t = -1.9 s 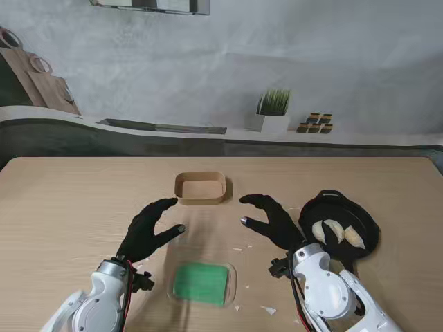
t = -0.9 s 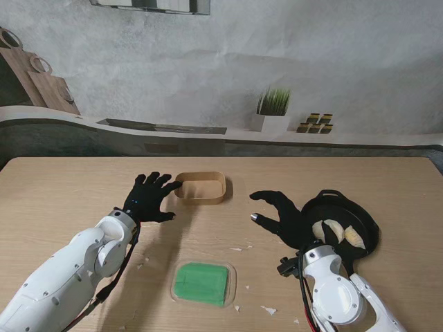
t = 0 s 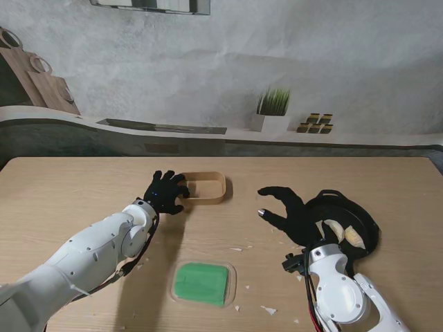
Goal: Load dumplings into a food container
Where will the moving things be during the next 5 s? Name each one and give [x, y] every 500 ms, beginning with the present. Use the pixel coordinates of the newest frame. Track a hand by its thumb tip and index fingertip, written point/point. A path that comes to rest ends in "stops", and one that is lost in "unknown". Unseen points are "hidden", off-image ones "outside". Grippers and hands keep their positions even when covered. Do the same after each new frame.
brown paper food container: [200, 188] [204, 192] [212, 209] [215, 223] [213, 221] stops
left hand: [182, 208]/[188, 194] [190, 208]/[195, 197] [195, 226]/[201, 216] [196, 239]/[203, 230] [195, 239]/[206, 223] [198, 232]/[203, 198] [187, 230]/[182, 194] [182, 231]/[175, 198] stops
right hand: [260, 212]/[258, 192] [263, 209]/[262, 189] [268, 207]/[267, 186] [273, 205]/[271, 184] [273, 204]/[271, 184] [270, 207]/[267, 186] [259, 215]/[256, 194] [268, 238]/[267, 212] [314, 228]/[315, 217] [324, 225]/[330, 217] [325, 225]/[332, 217]

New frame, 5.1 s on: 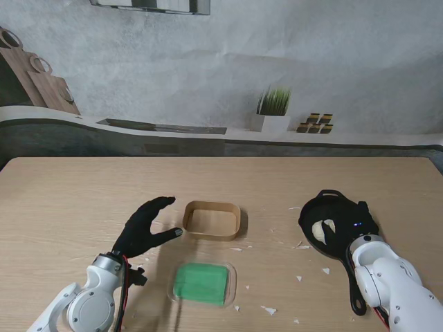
white dumpling: [335, 230] [335, 229] [334, 228] [335, 227] [336, 227] [335, 215] [306, 202] [249, 203] [220, 213] [219, 216] [215, 219]
left hand: [181, 232]/[174, 199] [180, 231]/[174, 199] [179, 231]/[173, 200] [179, 231]/[173, 201] [179, 231]/[173, 202] [179, 230]/[172, 202] [177, 229]/[171, 201] [174, 228]/[167, 199] [170, 227]/[163, 197] stops
right hand: [325, 225]/[332, 217] [325, 225]/[332, 217] [325, 225]/[333, 219] [325, 226]/[332, 220] [328, 230]/[329, 220] [328, 220]/[324, 209] [306, 206]/[298, 197] [251, 208]/[242, 200] [221, 219]/[212, 210] [220, 222]/[211, 212] [230, 226]/[219, 211]

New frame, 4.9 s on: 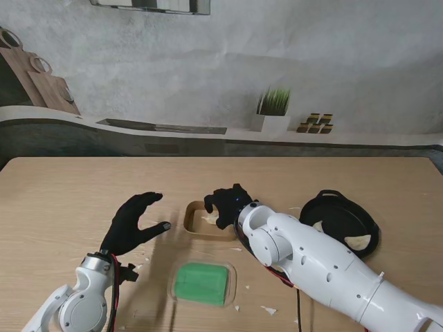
white dumpling: [358, 242] [358, 242] [358, 242] [358, 242] [357, 242] [356, 242] [353, 241] [351, 240] [349, 241] [347, 243] [345, 243]
right hand: [219, 224]/[209, 211] [281, 232]/[266, 211] [335, 241]/[318, 215] [359, 245]/[344, 229] [361, 247]/[347, 232] [359, 248]/[347, 232] [358, 246]/[347, 232] [357, 246]/[346, 231] [356, 247]/[346, 230] [356, 249]/[345, 229] [352, 248]/[337, 235]

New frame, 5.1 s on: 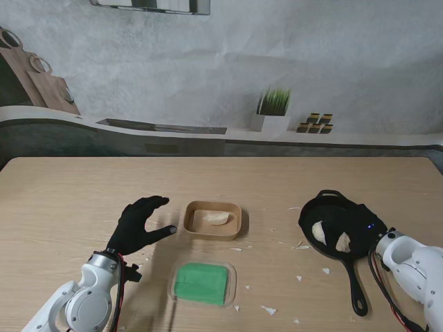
white dumpling: [344, 243] [344, 245] [344, 245] [344, 244] [341, 237] [314, 207] [230, 196] [208, 205] [202, 212] [201, 218] [201, 219]
left hand: [176, 229]/[168, 200] [176, 230]/[169, 200] [176, 230]/[169, 200] [176, 230]/[169, 200] [176, 230]/[169, 200] [175, 228]/[168, 199] [167, 225]/[161, 194] [166, 223]/[159, 192] [168, 223]/[160, 192] stops
right hand: [351, 248]/[335, 236] [351, 249]/[335, 239] [351, 249]/[336, 240] [349, 248]/[337, 239] [343, 242]/[334, 230] [317, 212]/[307, 199] [234, 201]/[224, 188] [213, 210]/[203, 198] [209, 214]/[197, 204] [207, 215]/[193, 198] [263, 214]/[251, 189]

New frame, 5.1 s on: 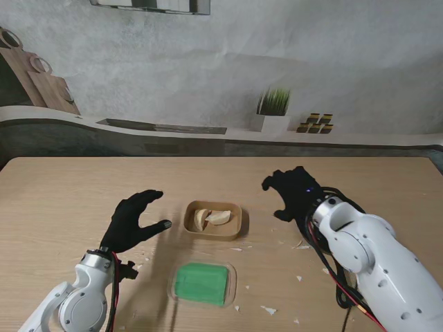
white dumpling: hidden [314, 227] [314, 228] [318, 231] [321, 233] [325, 233] [326, 227] [293, 216] [241, 218] [220, 222] [221, 224]
left hand: [170, 224]/[163, 193] [183, 230]/[176, 200] [183, 230]/[176, 200] [182, 230]/[175, 201] [181, 230]/[174, 201] [180, 230]/[173, 201] [180, 230]/[173, 200] [177, 228]/[170, 199] [173, 226]/[166, 196] stops
right hand: [276, 214]/[264, 187] [321, 233]/[309, 210] [321, 234]/[309, 218] [325, 236]/[311, 223] [327, 239]/[317, 227] [330, 239]/[320, 226] [331, 232]/[321, 220] [299, 220]/[286, 210] [247, 220]/[234, 212] [226, 224]/[214, 216] [227, 226]/[216, 215]

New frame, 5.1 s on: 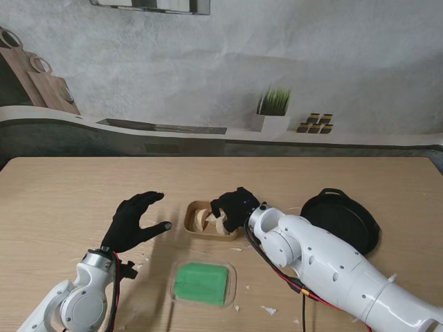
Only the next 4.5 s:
clear lid with green top: [202, 284] [202, 284] [202, 284] [202, 284] [202, 284] [201, 284] [200, 283] [201, 278] [205, 275] [208, 267]
left hand: [170, 225]/[163, 195] [170, 225]/[163, 195] [166, 238]/[157, 218] [169, 258]/[158, 249] [176, 272]/[164, 267] [182, 270]/[169, 267] [182, 271]/[170, 268] [182, 272]/[170, 269] [182, 271]/[172, 260] [171, 251]/[162, 232]
right hand: [228, 226]/[216, 215] [222, 223]/[212, 201] [233, 237]/[233, 218] [234, 261]/[244, 249] [229, 277]/[244, 271] [224, 278]/[239, 274] [222, 277]/[234, 275] [221, 276]/[231, 271] [224, 274]/[233, 265] [224, 262]/[233, 255]

